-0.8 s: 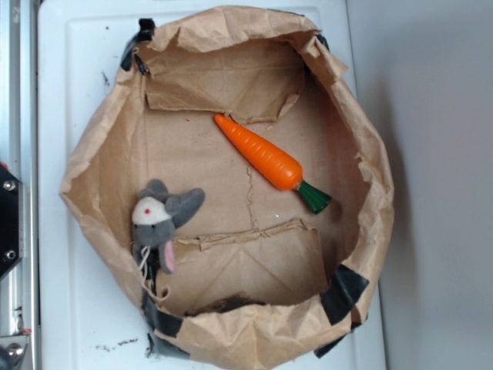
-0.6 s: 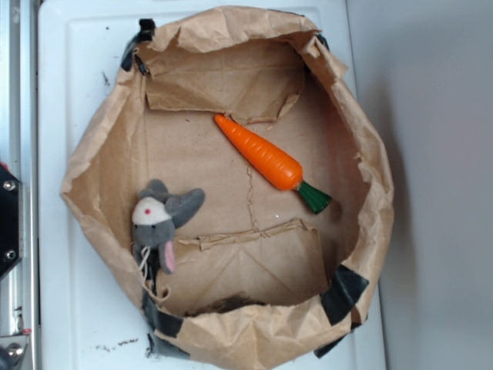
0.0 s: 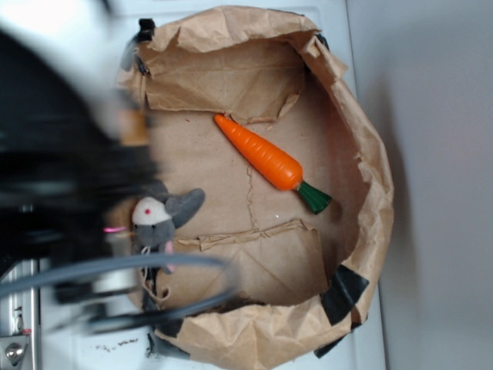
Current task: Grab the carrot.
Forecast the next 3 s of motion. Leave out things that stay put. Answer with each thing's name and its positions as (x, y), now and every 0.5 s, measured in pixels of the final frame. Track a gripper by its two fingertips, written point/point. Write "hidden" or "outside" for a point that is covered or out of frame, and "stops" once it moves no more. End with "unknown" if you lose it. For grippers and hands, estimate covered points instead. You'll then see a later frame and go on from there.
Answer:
black robot gripper: (136, 129)/(123, 220) (231, 131)/(223, 223) (251, 135)/(245, 227) (272, 138)/(263, 221) (293, 140)/(279, 202) (295, 155)/(285, 189) (291, 148)/(281, 179)

